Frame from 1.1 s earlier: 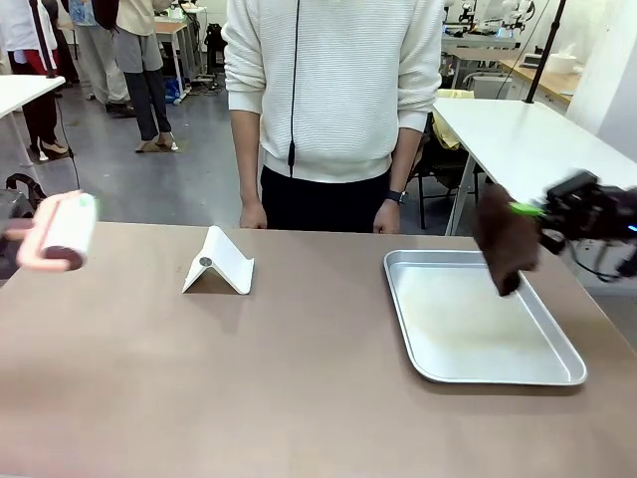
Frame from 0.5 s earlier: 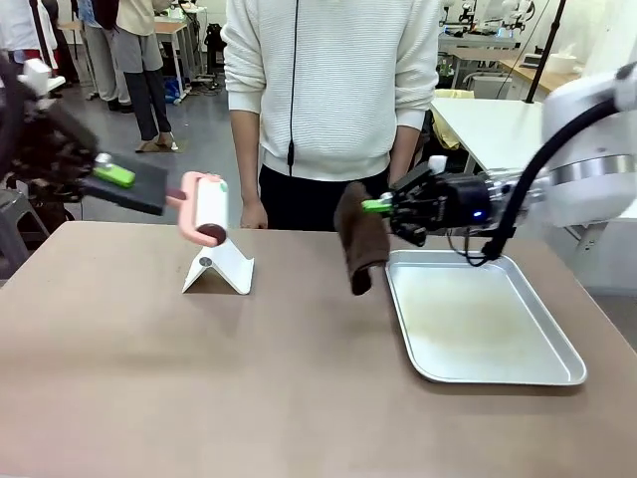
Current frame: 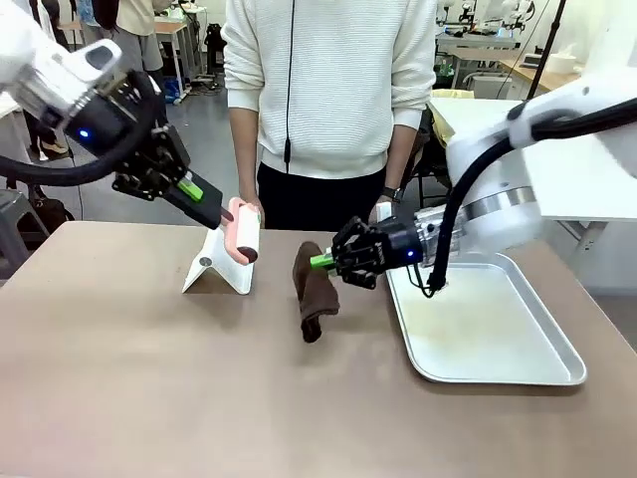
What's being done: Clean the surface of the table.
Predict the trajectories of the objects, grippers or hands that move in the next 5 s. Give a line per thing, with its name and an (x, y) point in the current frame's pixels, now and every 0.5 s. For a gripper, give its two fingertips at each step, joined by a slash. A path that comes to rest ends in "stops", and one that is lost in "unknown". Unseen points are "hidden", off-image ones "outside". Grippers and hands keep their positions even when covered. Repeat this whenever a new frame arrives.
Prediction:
pink lint roller with black handle: (216, 218) (227, 229) (228, 231) (230, 232) (231, 235) (230, 240) (228, 247) stops
brown cloth: (315, 290) (315, 308) (322, 311) (324, 313) (324, 313) (325, 314) (325, 316) stops
robot's left gripper: (201, 198)/(193, 205) (215, 209)/(206, 215) (216, 211)/(207, 217) (216, 212)/(208, 218) (218, 214)/(210, 220) (217, 222)/(208, 227) (219, 225)/(210, 231) (218, 231)/(209, 236) (220, 232)/(211, 237) (223, 226)/(196, 240) (219, 220)/(185, 237)
robot's right gripper: (313, 270)/(312, 265) (317, 289)/(314, 285) (333, 297)/(330, 294) (334, 297)/(330, 294) (334, 297)/(330, 294) (334, 299)/(331, 296) (333, 303)/(329, 300) (332, 304)/(329, 300) (331, 303)/(328, 300) (340, 311)/(322, 292) (342, 314)/(320, 290)

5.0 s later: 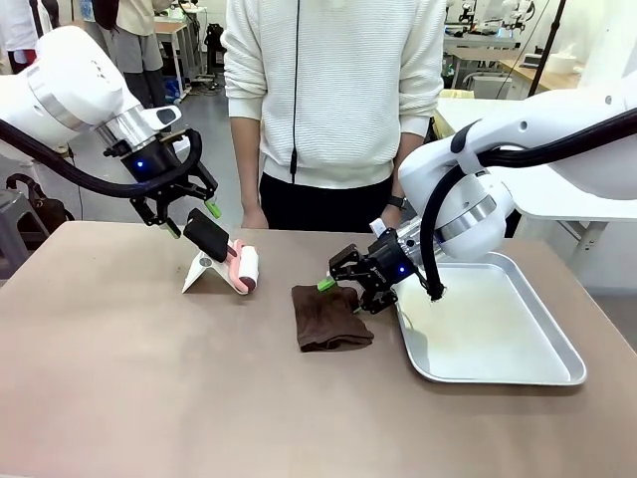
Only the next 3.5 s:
brown cloth: (329, 319) (331, 318) (341, 318) stops
robot's left gripper: (219, 220)/(185, 237) (206, 214)/(168, 234) (180, 211)/(149, 237) (158, 226)/(137, 252) (101, 227)/(107, 266) (48, 199)/(68, 244) (53, 206)/(71, 249) (52, 205)/(70, 247)
robot's right gripper: (342, 314)/(320, 290) (347, 309)/(321, 278) (364, 284)/(342, 248) (378, 289)/(365, 246) (431, 302)/(433, 257) (504, 285)/(515, 241) (521, 291)/(536, 247) (519, 289)/(534, 245)

